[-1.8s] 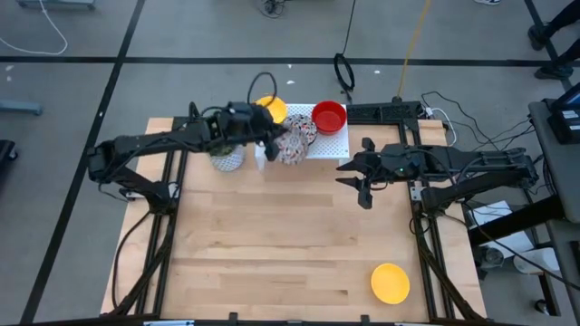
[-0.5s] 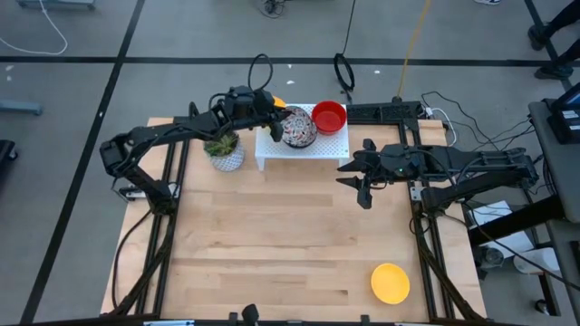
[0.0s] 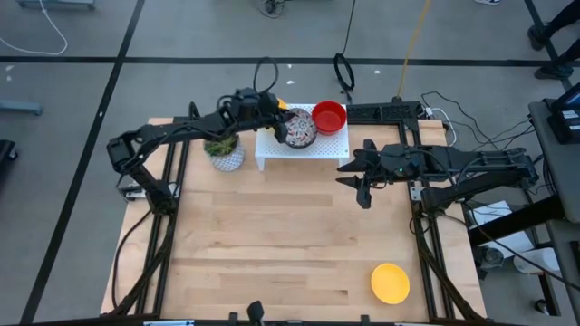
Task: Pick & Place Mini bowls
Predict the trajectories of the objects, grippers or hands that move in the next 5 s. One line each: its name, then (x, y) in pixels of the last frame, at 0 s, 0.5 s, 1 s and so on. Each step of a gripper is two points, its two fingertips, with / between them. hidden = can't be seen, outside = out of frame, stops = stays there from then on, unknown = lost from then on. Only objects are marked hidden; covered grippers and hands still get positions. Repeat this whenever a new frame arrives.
yellow mini bowl: (390, 283) (390, 283) (390, 283) (390, 283) (390, 283) (390, 283) (390, 283) (389, 282) (388, 285) (387, 288) (377, 283)
robot's left gripper: (294, 113)/(294, 114) (293, 115)/(294, 116) (291, 111)/(292, 113) (293, 105)/(299, 113) (297, 138)/(299, 145) (295, 165)/(296, 173) (296, 175)/(297, 184) stops
robot's right gripper: (336, 177)/(338, 169) (336, 178)/(338, 169) (336, 178)/(338, 169) (336, 178)/(338, 170) (340, 197)/(341, 190) (351, 258)/(353, 251) (378, 275)/(378, 267) (385, 272)/(382, 263) (382, 275)/(380, 267) (380, 275)/(378, 266) (375, 273)/(375, 272)

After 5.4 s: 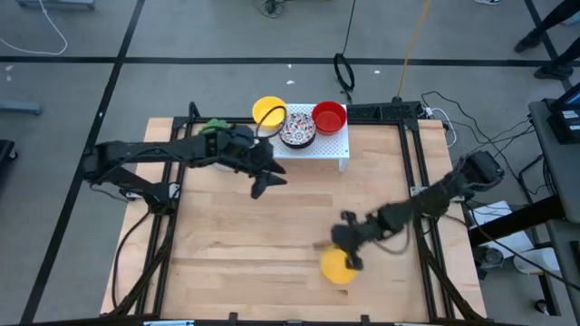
yellow mini bowl: (339, 264) (308, 233) (282, 207) (280, 210) (277, 211) (276, 211) (276, 211) (276, 211) (276, 213) (276, 206) (272, 165)
robot's left gripper: (288, 173)/(288, 182) (267, 161)/(267, 171) (256, 163)/(258, 172) (256, 163)/(257, 173) (254, 185)/(254, 195) (261, 196)/(262, 206) (264, 183)/(268, 192) (268, 188)/(271, 197) (270, 193)/(271, 198) (274, 196)/(274, 196) (268, 151)/(268, 151)
robot's right gripper: (334, 248)/(334, 247) (293, 207)/(293, 207) (284, 191)/(284, 191) (283, 192)/(284, 188) (300, 194)/(302, 187) (337, 191)/(339, 183) (354, 199)/(354, 191) (357, 201)/(357, 194) stops

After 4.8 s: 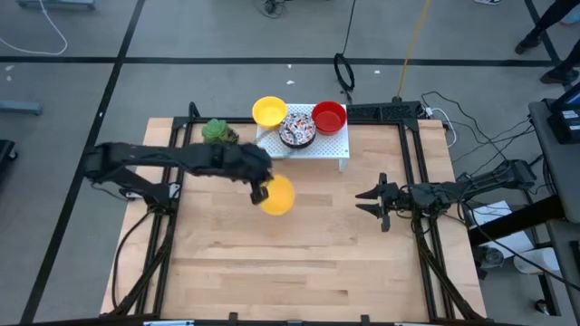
yellow mini bowl: (275, 195) (266, 120) (268, 103) (270, 104) (269, 106) (269, 107) stops
robot's left gripper: (274, 178)/(274, 179) (257, 107)/(258, 108) (256, 91)/(258, 92) (257, 93)/(259, 93) (256, 96)/(257, 97) (256, 98)/(257, 98) (255, 98)/(257, 98) (258, 87)/(266, 91) (250, 95)/(259, 100) (262, 92)/(269, 98) (237, 94)/(245, 101)

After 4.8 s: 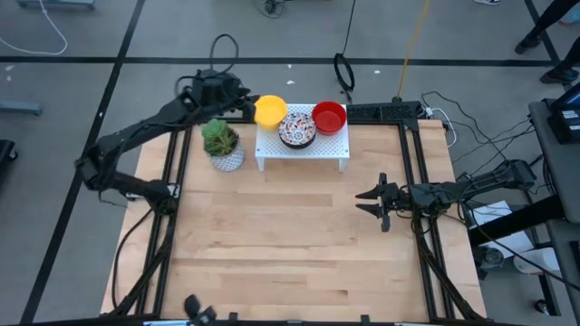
robot's left gripper: (253, 90)/(260, 96) (224, 119)/(230, 128) (214, 147)/(218, 154) (230, 161)/(231, 169) (231, 167)/(233, 174) stops

